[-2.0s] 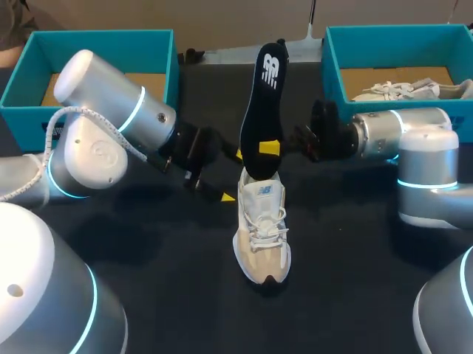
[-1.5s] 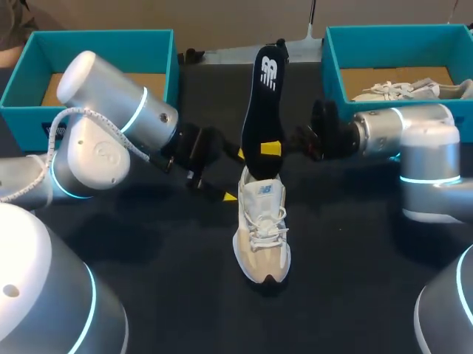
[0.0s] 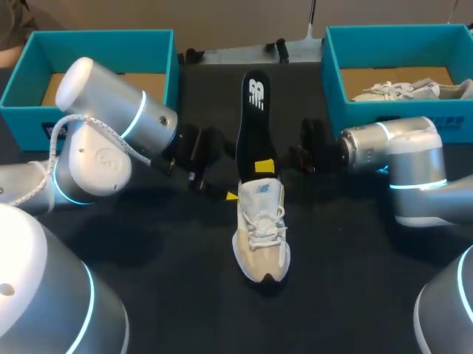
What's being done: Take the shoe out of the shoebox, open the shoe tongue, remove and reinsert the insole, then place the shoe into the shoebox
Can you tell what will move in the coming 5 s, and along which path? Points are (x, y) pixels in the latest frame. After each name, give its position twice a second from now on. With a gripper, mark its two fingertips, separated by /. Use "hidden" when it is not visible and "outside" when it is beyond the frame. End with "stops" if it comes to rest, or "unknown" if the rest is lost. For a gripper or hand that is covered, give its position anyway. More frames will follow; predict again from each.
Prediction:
black insole: (258, 139) (258, 144) (259, 149) (262, 155) (263, 156) (263, 154) (263, 153) (265, 153) (265, 164) (265, 173) (266, 172)
robot's right gripper: (255, 168)/(254, 168) (254, 176)/(254, 176) (256, 179)/(256, 178) (259, 184)/(259, 183) (259, 187)/(259, 186) (258, 183)/(258, 180) (258, 173)/(258, 169) (258, 167)/(258, 166) (260, 180)/(260, 179) (258, 189)/(258, 188) (260, 180)/(260, 178)

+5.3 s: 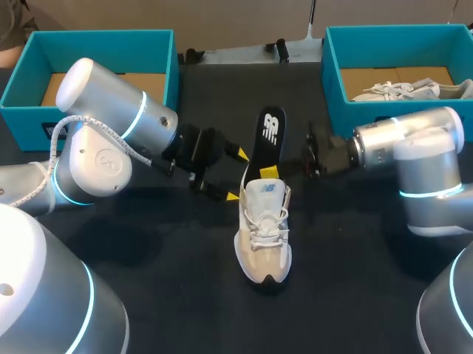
black insole: (266, 171) (264, 176) (264, 185) (266, 185) (266, 189) (265, 198) (265, 199) (265, 200) (265, 203) (266, 208) (266, 213)
robot's right gripper: (261, 175)/(260, 173) (259, 181)/(259, 180) (257, 194)/(257, 194) (259, 186)/(258, 183) (259, 180)/(259, 179) (257, 193)/(257, 193) (255, 191)/(255, 190) (258, 180)/(258, 178) (256, 186)/(256, 186) (254, 199)/(254, 199) (255, 187)/(256, 186)

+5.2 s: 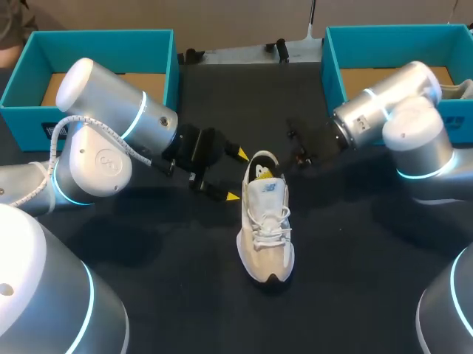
robot's left gripper: (245, 164)/(237, 197) (245, 164)/(237, 197) (245, 164)/(237, 197) (245, 164)/(237, 197) (245, 164)/(237, 197) (245, 164)/(237, 197) (245, 164)/(237, 197) (245, 164)/(237, 197) (238, 149)/(227, 183) (215, 132)/(197, 165) (190, 114)/(170, 147)
robot's right gripper: (258, 185)/(258, 184) (258, 194)/(258, 193) (257, 192)/(258, 191) (258, 185)/(258, 183) (256, 175)/(256, 173) (256, 160)/(256, 157) (267, 143)/(267, 139) (283, 139)/(284, 137) (285, 132)/(285, 132) (285, 134)/(285, 134) (274, 140)/(274, 140)

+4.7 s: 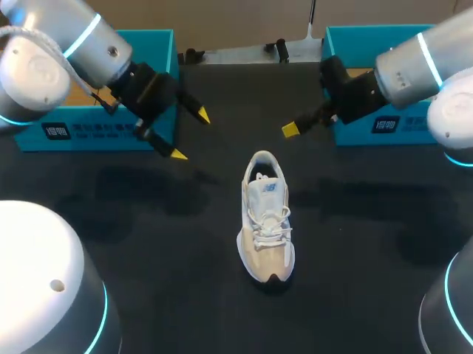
robot's left gripper: (205, 125)/(185, 157) (184, 112)/(166, 145) stops
robot's right gripper: (285, 134)/(285, 134) (267, 142)/(267, 142) (268, 154)/(268, 154) (269, 163)/(269, 163) (272, 165)/(272, 165) (259, 179)/(259, 179) (261, 192)/(261, 192) (265, 197)/(265, 197) (262, 182)/(262, 182) (263, 187)/(263, 187) (262, 181)/(262, 181)

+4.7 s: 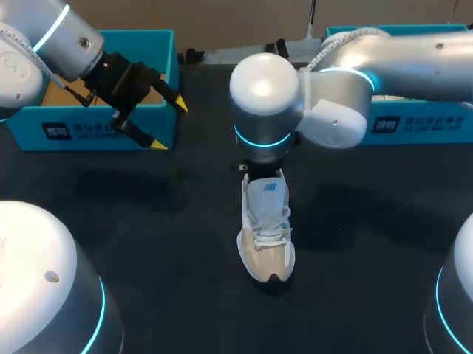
robot's right gripper: (263, 179)/(263, 179) (262, 187)/(262, 187) (263, 188)/(263, 188) (267, 183)/(267, 183) (257, 194)/(271, 192) (247, 202)/(285, 198) (247, 197)/(285, 192) (249, 194)/(289, 189) (251, 193)/(294, 187) (258, 198)/(282, 196) (263, 197)/(275, 196)

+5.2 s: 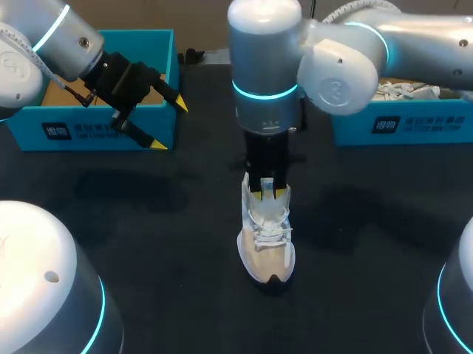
white and beige sneaker: (266, 218) (266, 218) (266, 218) (266, 218) (266, 218) (266, 218) (266, 218) (267, 218) (269, 218) (274, 204) (284, 173)
black insole: (266, 223) (266, 223) (266, 223) (266, 223) (266, 223) (266, 223) (266, 223) (267, 222) (269, 222) (273, 209) (282, 178)
robot's right gripper: (261, 199)/(273, 198) (259, 196)/(273, 195) (261, 185)/(276, 180) (255, 165)/(278, 143) (252, 164)/(263, 128) (257, 173)/(259, 140) (264, 179)/(263, 147) (268, 174)/(268, 160) (267, 170)/(267, 165) (262, 155)/(262, 150) (264, 125)/(264, 120)

